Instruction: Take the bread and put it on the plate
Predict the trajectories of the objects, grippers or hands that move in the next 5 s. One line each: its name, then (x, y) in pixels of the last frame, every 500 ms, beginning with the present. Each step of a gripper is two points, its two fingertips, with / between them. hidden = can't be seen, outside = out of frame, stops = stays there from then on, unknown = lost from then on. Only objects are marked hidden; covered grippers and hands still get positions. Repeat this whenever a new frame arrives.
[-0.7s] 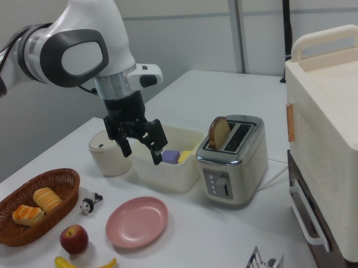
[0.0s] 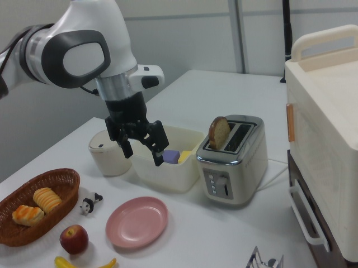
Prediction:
slice of bread: (222, 143) (222, 143) (221, 143) (221, 143) (221, 143) (217, 131) (211, 113) (193, 119) (161, 149) (129, 179) (118, 201)
gripper: (160, 163)/(132, 157) (185, 148)/(158, 143) (211, 142)/(184, 139) (219, 135)/(196, 133) (218, 134)/(202, 133) (215, 130)/(212, 130) (209, 100)/(207, 100) (180, 98)/(178, 98) (141, 140)/(138, 140) (112, 167)/(109, 167) (111, 187)/(104, 186)

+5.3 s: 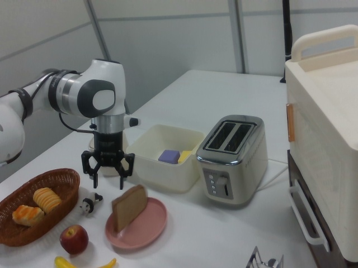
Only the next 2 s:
slice of bread: (130, 208) (136, 217) (140, 223) stops
gripper: (122, 188)/(98, 187) (145, 191)/(114, 191) (161, 181)/(132, 182) (155, 165)/(131, 161) unknown

